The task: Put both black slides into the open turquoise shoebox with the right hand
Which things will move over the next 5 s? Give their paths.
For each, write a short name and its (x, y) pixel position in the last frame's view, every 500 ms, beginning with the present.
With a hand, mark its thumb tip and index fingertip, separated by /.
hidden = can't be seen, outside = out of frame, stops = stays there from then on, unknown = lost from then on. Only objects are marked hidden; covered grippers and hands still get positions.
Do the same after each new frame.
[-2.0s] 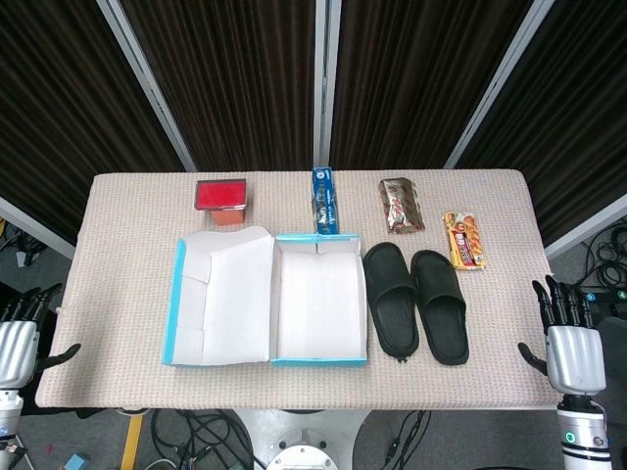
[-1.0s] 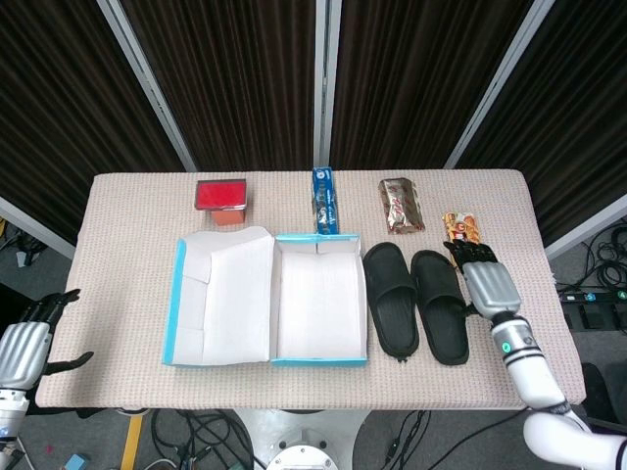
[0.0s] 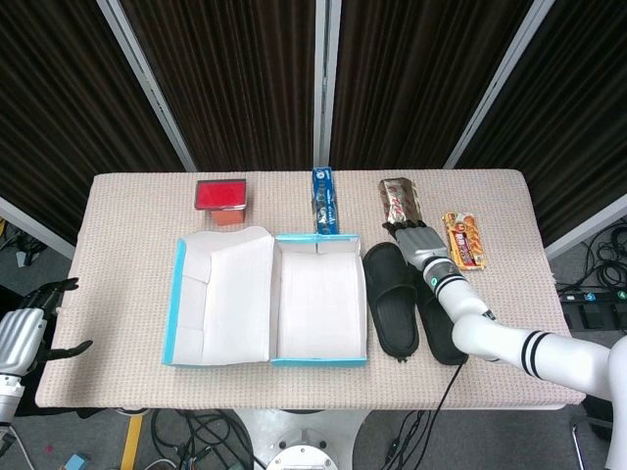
black slide sandal: (391, 300) (391, 300) (391, 300) (391, 300) (391, 300) (392, 299) (392, 285) (405, 266) (405, 254) (387, 246) (337, 271)
left robot hand: (92, 342)/(77, 279) (94, 344)/(82, 283) (92, 346)/(80, 286) (90, 348)/(78, 289) (89, 349)/(76, 291) (90, 350)/(77, 291) (96, 350)/(84, 291) (103, 350)/(94, 290) (106, 350)/(97, 290) (107, 351)/(98, 291) (102, 350)/(92, 290)
right robot hand: (404, 277)/(383, 225) (403, 285)/(382, 242) (401, 287)/(381, 247) (401, 286)/(380, 248) (401, 286)/(380, 249) (400, 285)/(380, 247) (404, 272)/(384, 230) (422, 255)/(400, 207) (425, 249)/(404, 195) (412, 248)/(393, 186) (366, 269)/(348, 215)

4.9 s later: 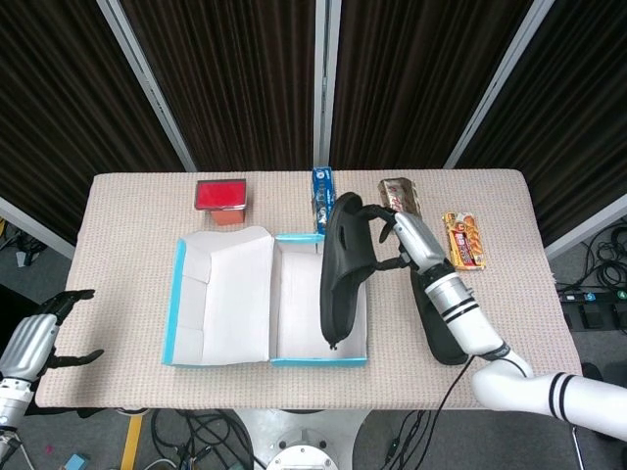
black slide sandal: (346, 268) (303, 284) (288, 286) (284, 293) (286, 295) (291, 297) (286, 305) stops
left robot hand: (103, 351)/(94, 291) (97, 350)/(86, 289) (94, 350)/(84, 290) (96, 347)/(87, 288) (97, 346)/(88, 287) (98, 346)/(89, 286) (99, 346)/(89, 286) (102, 344)/(93, 284) (108, 339)/(99, 280) (109, 340)/(101, 281) (111, 341)/(104, 282)
right robot hand: (374, 266)/(357, 211) (331, 279)/(313, 230) (315, 281)/(298, 234) (308, 287)/(293, 243) (309, 290)/(295, 246) (315, 291)/(300, 248) (311, 301)/(290, 250) (311, 301)/(291, 237) (363, 268)/(346, 197) (419, 275)/(402, 214) (436, 287)/(419, 234)

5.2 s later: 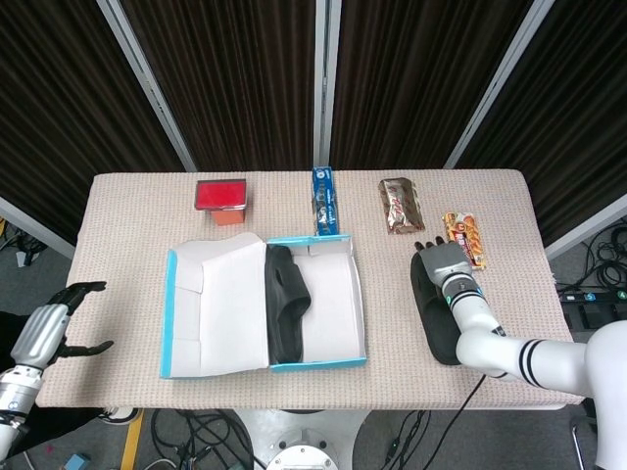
black slide sandal: (440, 306) (440, 306) (440, 306) (440, 306) (436, 305) (429, 298) (420, 271) (376, 268) (338, 283) (334, 294) (335, 299)
right robot hand: (432, 293)/(415, 244) (432, 295)/(415, 250) (432, 295)/(416, 253) (432, 295)/(417, 254) (431, 293)/(414, 252) (431, 286)/(411, 245) (441, 266)/(419, 215) (400, 268)/(381, 210) (361, 280)/(340, 228) (355, 287)/(334, 239) (356, 292)/(336, 247)

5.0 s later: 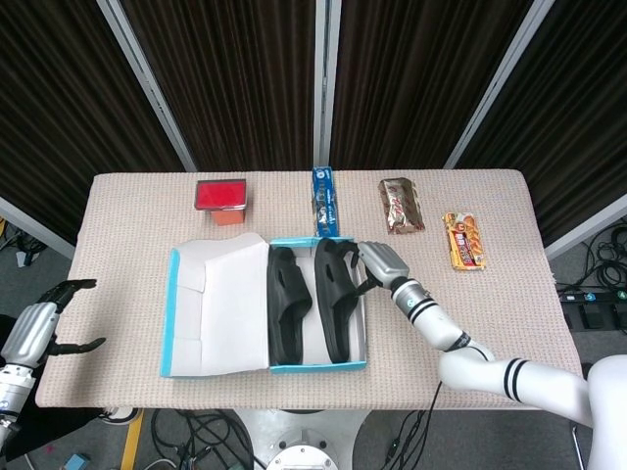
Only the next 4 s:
right robot hand: (356, 292)/(336, 247) (354, 300)/(333, 257) (351, 300)/(328, 237) (348, 308)/(325, 244) (333, 322)/(309, 254) (328, 333)/(304, 268) (330, 328)/(304, 257) (429, 285)/(414, 223) (505, 336)/(508, 273)

